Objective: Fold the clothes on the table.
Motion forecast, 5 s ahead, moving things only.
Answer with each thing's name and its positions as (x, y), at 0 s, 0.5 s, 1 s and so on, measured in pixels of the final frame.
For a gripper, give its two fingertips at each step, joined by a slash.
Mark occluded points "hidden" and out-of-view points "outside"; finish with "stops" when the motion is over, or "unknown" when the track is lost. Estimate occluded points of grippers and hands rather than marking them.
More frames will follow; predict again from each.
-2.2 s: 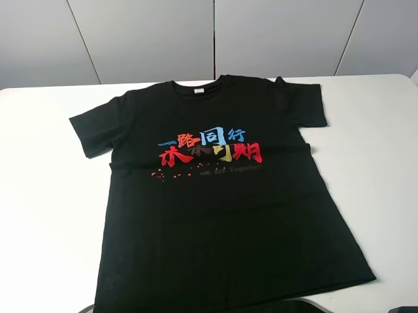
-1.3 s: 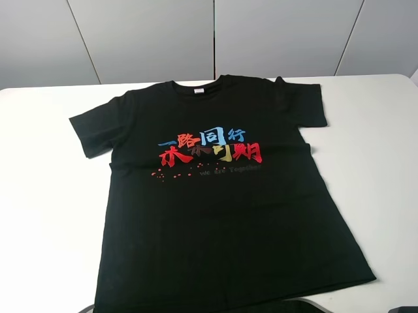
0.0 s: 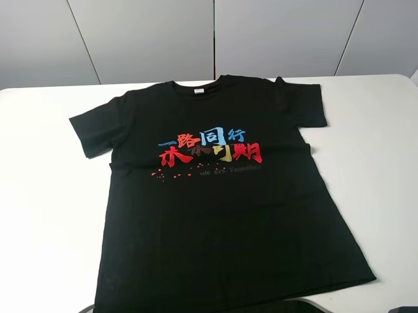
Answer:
black printed T-shirt: (217, 196) (217, 196) (217, 196) (217, 196) (217, 196) (217, 196) (217, 196) (217, 195) (216, 195) (215, 192) (213, 185)
left gripper: outside outside outside (57, 142)/(73, 139) (62, 159)/(90, 157) (78, 171)/(103, 169) (94, 183)/(115, 180) (98, 183)/(117, 179) (102, 185)/(120, 179) (105, 185)/(119, 179) (105, 182)/(112, 179)
right gripper: outside outside (369, 103)/(358, 96) (330, 135)/(318, 129) (318, 141)/(308, 140) (315, 147)/(304, 148) (311, 152)/(300, 156) (308, 151)/(297, 154) (304, 149)/(293, 153) (301, 150)/(293, 151) (300, 153)/(295, 152)

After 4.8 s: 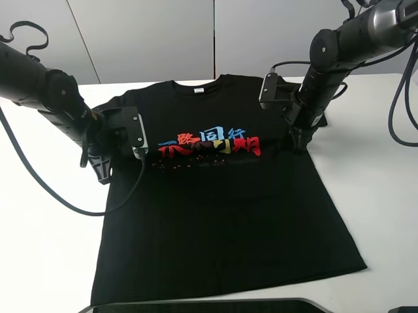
black printed T-shirt: (213, 188) (212, 182) (213, 168) (222, 74) (215, 104) (208, 133) (202, 152) (202, 138) stops
left gripper: (105, 183)/(114, 179) (106, 181)/(110, 179) (105, 164)/(110, 162) (107, 51)/(112, 47) (100, 92)/(105, 89) (92, 133)/(97, 131) (90, 161)/(96, 159) (107, 149)/(113, 147) (118, 155)/(124, 152) (115, 135)/(123, 129) (108, 124)/(115, 118)
right gripper: (300, 152)/(295, 152) (301, 152)/(296, 152) (302, 126)/(297, 125) (324, 30)/(319, 28) (318, 72)/(313, 69) (312, 113)/(307, 109) (303, 142)/(298, 138) (286, 133)/(281, 130) (279, 132)/(272, 127) (298, 87)/(287, 80) (328, 78)/(303, 74)

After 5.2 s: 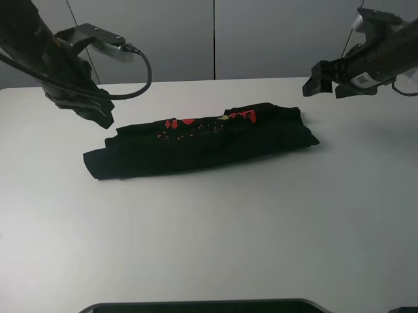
black printed T-shirt: (202, 142) (202, 142) (199, 142) (215, 139) (281, 130) (323, 114) (306, 118) (288, 131) (279, 134) (262, 139) (260, 140)
left gripper: (105, 128)/(111, 123) (103, 136)/(109, 131) (104, 135)/(109, 130) (103, 135)/(109, 131) (100, 139)/(106, 135) (101, 130)/(106, 125) (100, 130)/(106, 125) (100, 130)/(106, 126) (101, 128)/(107, 124) (103, 126)/(109, 121) (103, 125)/(109, 121)
right gripper: (338, 95)/(305, 93) (321, 136)/(297, 129) (301, 136)/(287, 124) (298, 126)/(292, 111) (340, 90)/(335, 81) (369, 53)/(365, 44) (323, 60)/(318, 51) (283, 122)/(276, 113) (266, 131)/(260, 123) (230, 125)/(226, 119) (234, 131)/(231, 120)

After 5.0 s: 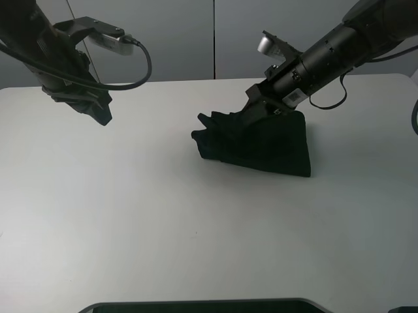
left gripper: (103, 125)/(109, 121) (105, 125)/(111, 120) (107, 119)/(113, 114) (107, 109)/(113, 104) outside outside outside outside outside outside outside
right gripper: (234, 131)/(231, 119) (221, 146)/(219, 129) (213, 148)/(210, 131) (235, 104)/(230, 94) (268, 57)/(262, 49) outside outside outside outside outside outside

